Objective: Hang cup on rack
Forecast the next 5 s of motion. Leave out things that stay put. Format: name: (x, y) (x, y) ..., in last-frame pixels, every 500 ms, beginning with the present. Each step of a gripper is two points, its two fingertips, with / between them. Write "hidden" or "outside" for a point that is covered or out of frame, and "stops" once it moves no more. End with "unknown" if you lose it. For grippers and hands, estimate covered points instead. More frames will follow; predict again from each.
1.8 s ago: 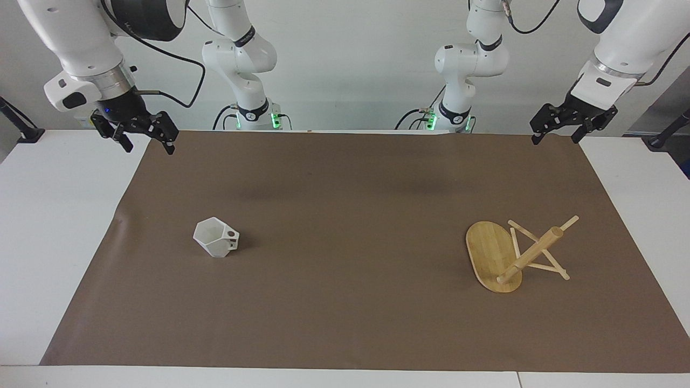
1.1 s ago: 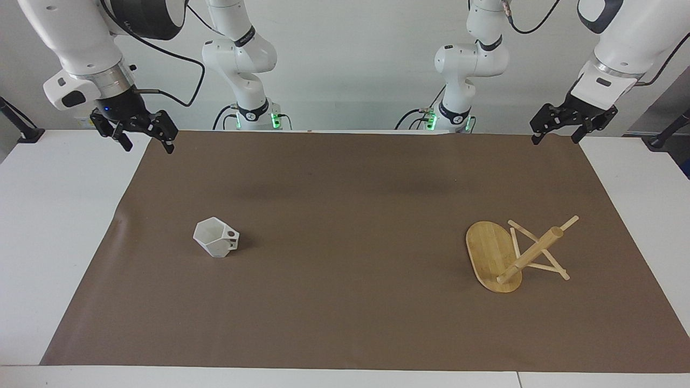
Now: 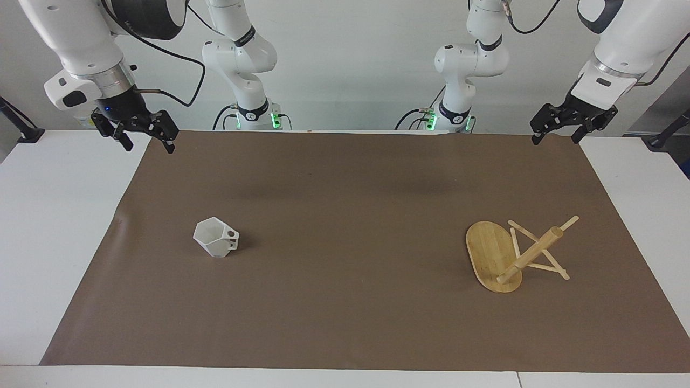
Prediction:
white hexagonal cup: (216, 237) (216, 237) (216, 237) (216, 237) (216, 237) (216, 237) (216, 237) (214, 238) (214, 238) (224, 230) (247, 213)
robot's right gripper: (131, 148)/(170, 150) (131, 148)/(170, 150) (132, 151)/(171, 153) (141, 177)/(180, 178) (160, 222)/(195, 223) (171, 230)/(204, 230) (176, 238)/(207, 238) (186, 240)/(202, 240) (196, 241)/(198, 241) (203, 234)/(205, 234) (227, 217)/(229, 217)

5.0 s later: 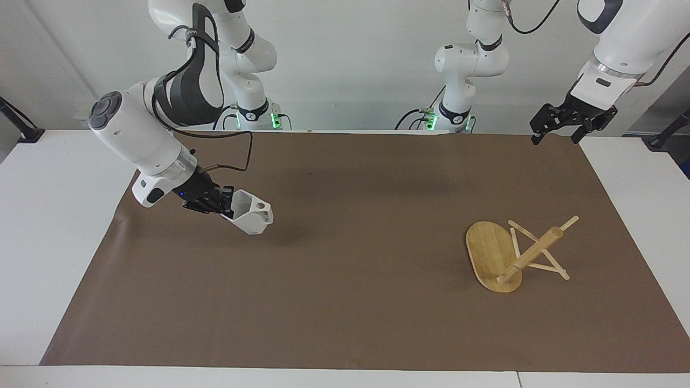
white hexagonal cup: (248, 212) (305, 192) (364, 175) (402, 163) (414, 156) (420, 152) (424, 151) stops
robot's left gripper: (537, 141)/(575, 139) (537, 141)/(574, 139) (535, 141)/(572, 139) (517, 142)/(549, 137) (497, 154)/(509, 139) (489, 188)/(481, 158) (470, 192)/(462, 159) (461, 181)/(457, 148) (448, 172)/(445, 139) (439, 175)/(435, 143) (441, 171)/(436, 139)
robot's right gripper: (230, 216)/(232, 216) (286, 199)/(287, 198) (343, 184)/(345, 183) (386, 170)/(388, 169) (397, 163)/(398, 162) (400, 160)/(401, 160) (405, 159)/(407, 158) stops

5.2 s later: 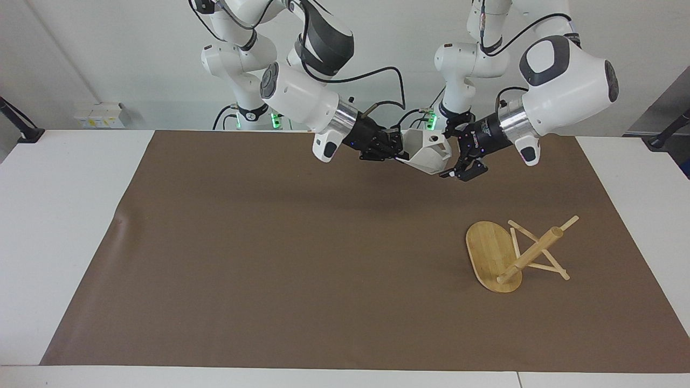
white hexagonal cup: (426, 151) (426, 151) (425, 151) (428, 152) (433, 158) (442, 175) (455, 199) (472, 210) (486, 219) (492, 227) (495, 232)
robot's left gripper: (442, 175)/(436, 143) (437, 177)/(429, 145) (434, 173)/(428, 149) (437, 171)/(430, 147) (446, 174)/(437, 150) (459, 191)/(444, 168) (472, 206)/(452, 187) (488, 212)/(467, 195) (498, 220)/(474, 206) (501, 227)/(477, 215) (501, 231)/(476, 220)
robot's right gripper: (406, 159)/(407, 158) (405, 160)/(407, 159) (404, 161)/(406, 160) (406, 160)/(409, 158) (392, 165)/(416, 152) (382, 171)/(409, 158) (320, 205)/(351, 195) (233, 225)/(269, 220) (198, 220)/(235, 218) (177, 203)/(216, 203) (163, 194)/(202, 197)

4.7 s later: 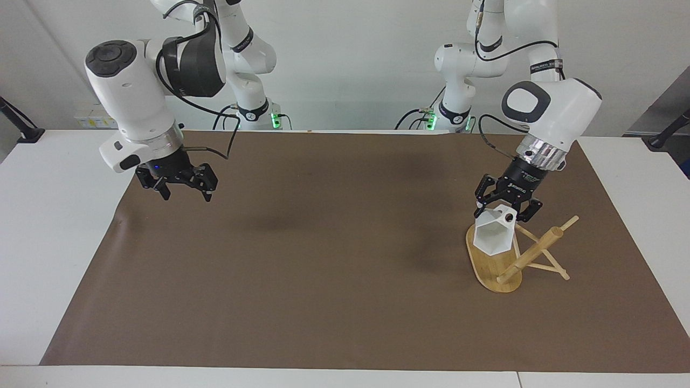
white hexagonal cup: (495, 230) (495, 234) (501, 236) (508, 241) (514, 246) stops
robot's left gripper: (502, 229)/(478, 217) (501, 231)/(477, 221) (505, 233)/(482, 224) (508, 237)/(486, 231) (513, 240)/(491, 235) (515, 241)/(494, 237) (521, 239)/(492, 234) (511, 237)/(482, 229) (523, 227)/(491, 215) (520, 216)/(489, 194) (500, 200)/(485, 174)
robot's right gripper: (169, 197)/(207, 198) (157, 194)/(196, 197) (138, 185)/(177, 190) (136, 166)/(174, 172) (138, 157)/(176, 163) (129, 153)/(168, 159) stops

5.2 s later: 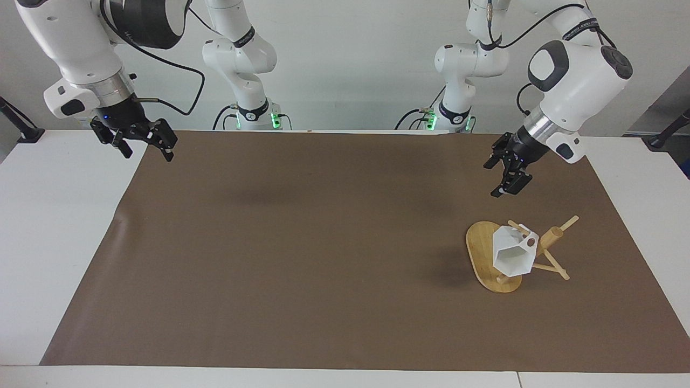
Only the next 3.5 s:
robot's left gripper: (495, 194)/(488, 168) (490, 178)/(509, 163) (498, 167)/(529, 162) (530, 146)/(566, 146) (538, 136)/(578, 137) (533, 130)/(571, 131) (533, 129)/(571, 131) (539, 138)/(578, 139)

